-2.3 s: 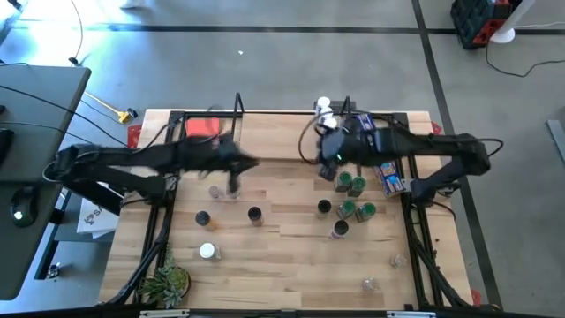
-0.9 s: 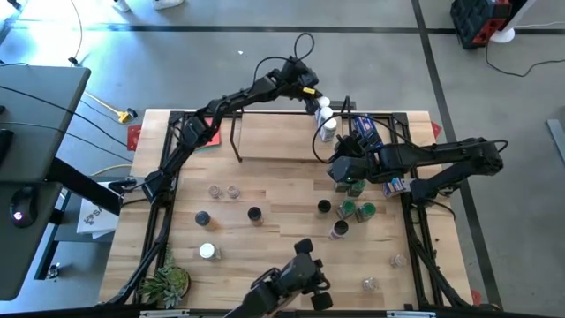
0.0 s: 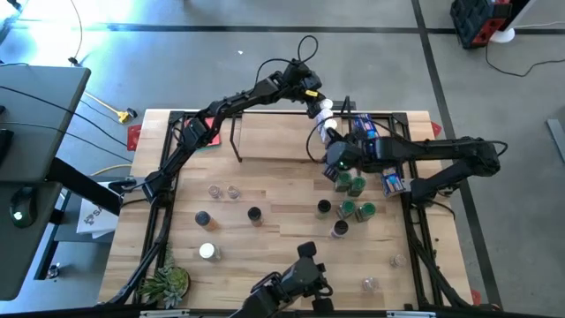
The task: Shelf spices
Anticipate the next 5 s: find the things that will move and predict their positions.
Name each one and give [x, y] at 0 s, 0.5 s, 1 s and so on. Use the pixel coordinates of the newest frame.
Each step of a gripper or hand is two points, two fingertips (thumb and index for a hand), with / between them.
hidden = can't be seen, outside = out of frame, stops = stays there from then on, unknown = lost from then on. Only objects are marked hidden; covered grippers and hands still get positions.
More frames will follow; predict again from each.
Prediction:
robot's left gripper: [325, 96]/[325, 96] [314, 101]/[314, 101] [316, 121]/[316, 121] [319, 125]/[319, 125] [319, 127]/[319, 127] [318, 133]/[318, 133] [318, 134]/[318, 134] [320, 132]/[320, 132] [324, 128]/[324, 128] [322, 123]/[322, 123] [317, 125]/[317, 125]
robot's right gripper: [328, 153]/[335, 142] [331, 129]/[338, 122] [326, 129]/[333, 122] [323, 129]/[330, 123] [326, 123]/[333, 117] [328, 128]/[335, 121] stops

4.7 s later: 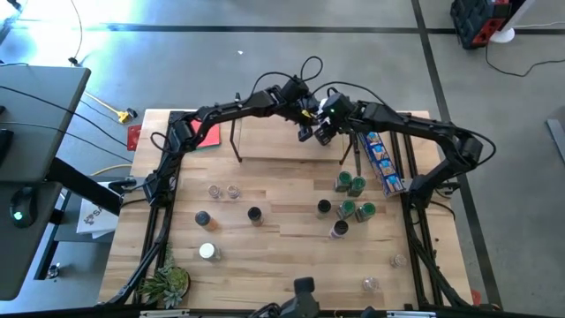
robot's left gripper: [318, 123]/[318, 123] [316, 126]/[316, 126] [306, 132]/[306, 132] [237, 128]/[237, 128] [191, 149]/[191, 149] [195, 161]/[195, 161] [194, 158]/[194, 158] [195, 155]/[195, 155] [197, 150]/[197, 150] stops
robot's right gripper: [323, 130]/[330, 124] [326, 128]/[333, 122] [320, 131]/[327, 123] [289, 170]/[292, 159] [249, 211]/[250, 198] [212, 252]/[209, 231] [210, 260]/[207, 241] [210, 260]/[207, 241] [208, 261]/[203, 242] stops

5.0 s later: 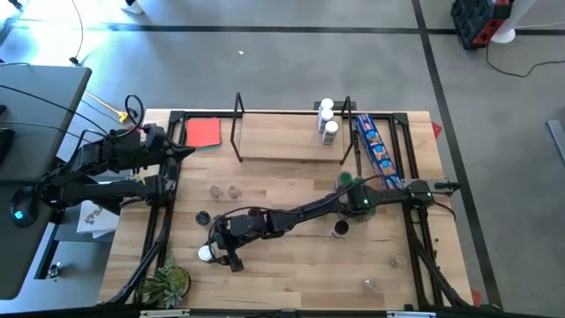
white-capped spice bottle: [209, 254] [208, 254] [220, 246] hidden [295, 240] [301, 237] [301, 238] [300, 239] hidden hidden hidden
robot's left gripper: [196, 148]/[196, 148] [196, 147]/[196, 147] [197, 150]/[197, 150] [198, 152]/[198, 152] [229, 164]/[229, 164] [263, 186]/[263, 186] [266, 192]/[266, 192] [264, 197]/[264, 197] stops
robot's right gripper: [208, 261]/[203, 246] [206, 260]/[203, 249] [222, 253]/[218, 241] [270, 258]/[267, 246] [292, 245]/[292, 234] [298, 242]/[298, 229] [300, 248]/[298, 230] [299, 246]/[296, 226] [297, 236]/[297, 225] [317, 162]/[317, 151] [321, 152]/[322, 142]

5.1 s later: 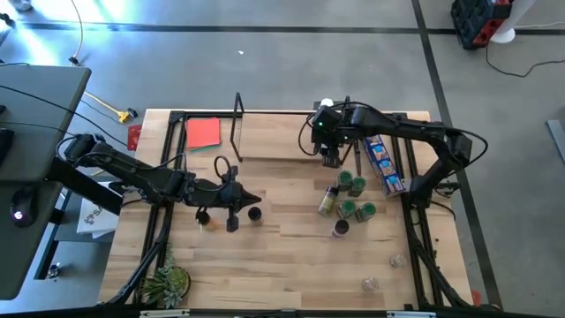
black-capped brown spice jar: [256, 216] [256, 216] [256, 216] [258, 217] [267, 218] [275, 219] [281, 199] [301, 131] [307, 113] stops
robot's left gripper: [262, 199]/[262, 199] [262, 199]/[262, 199] [262, 199]/[262, 199] [248, 223]/[248, 225] [255, 213]/[254, 229] [278, 209]/[278, 226] [286, 199]/[287, 210] [305, 111]/[309, 120] [315, 102]/[319, 110] stops
robot's right gripper: [322, 152]/[322, 142] [324, 150]/[325, 136] [319, 141]/[321, 127] [290, 196]/[290, 180] [301, 208]/[304, 191] [308, 205]/[312, 188] [319, 189]/[325, 173] [335, 176]/[343, 161] [340, 184]/[349, 169] stops

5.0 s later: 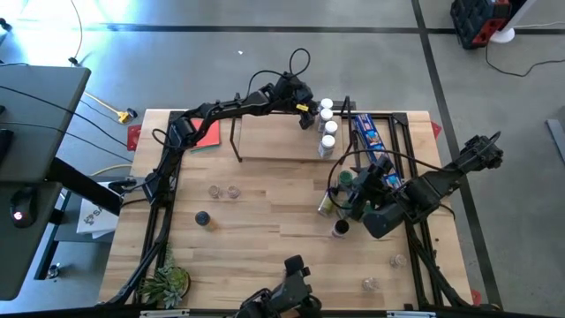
operator's hand: outside [263, 302]/[259, 279] outside outside outside outside outside outside outside outside [293, 315]/[289, 299]
robot's left gripper: [313, 101]/[318, 112] [297, 87]/[303, 102] [256, 126]/[259, 143] [197, 190]/[203, 203] [194, 210]/[196, 225] [221, 207]/[221, 222] [215, 208]/[215, 221] [232, 193]/[232, 205] [295, 126]/[295, 137] [304, 123]/[305, 135] [310, 119]/[311, 132]
robot's right gripper: [340, 183]/[350, 169] [340, 184]/[349, 169] [332, 188]/[340, 172] [323, 188]/[327, 172] [322, 188]/[326, 172] [322, 188]/[326, 172] [322, 188]/[327, 172] [340, 183]/[346, 168] [347, 192]/[354, 176] stops

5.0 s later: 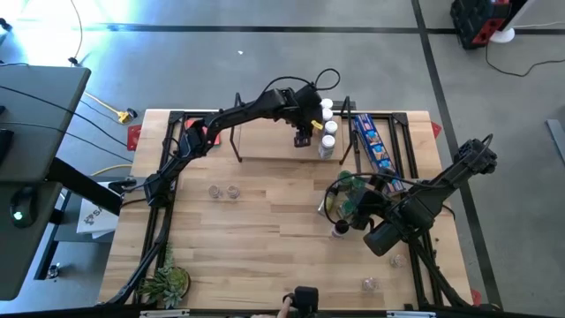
black-capped yellow-green spice jar: [328, 201] [328, 201] [328, 201] [328, 201] [328, 201] [328, 201] [328, 201] [328, 201] [326, 201] [321, 200] [298, 203]
robot's left gripper: [310, 119]/[311, 132] [314, 113]/[315, 127] [315, 108]/[316, 122] [317, 107]/[318, 113] [314, 111]/[315, 116] [311, 109]/[312, 114] [307, 113]/[308, 118] [287, 142]/[287, 146] [263, 170]/[264, 170] [261, 176]/[261, 177] [261, 184]/[261, 185]
robot's right gripper: [346, 192]/[355, 177] [346, 193]/[354, 178] [346, 193]/[354, 178] [346, 192]/[354, 177] [345, 193]/[354, 178] [345, 193]/[354, 178] [342, 200]/[348, 185] [321, 204]/[322, 188] [329, 206]/[327, 196] [326, 204]/[325, 197] [301, 204]/[299, 197]

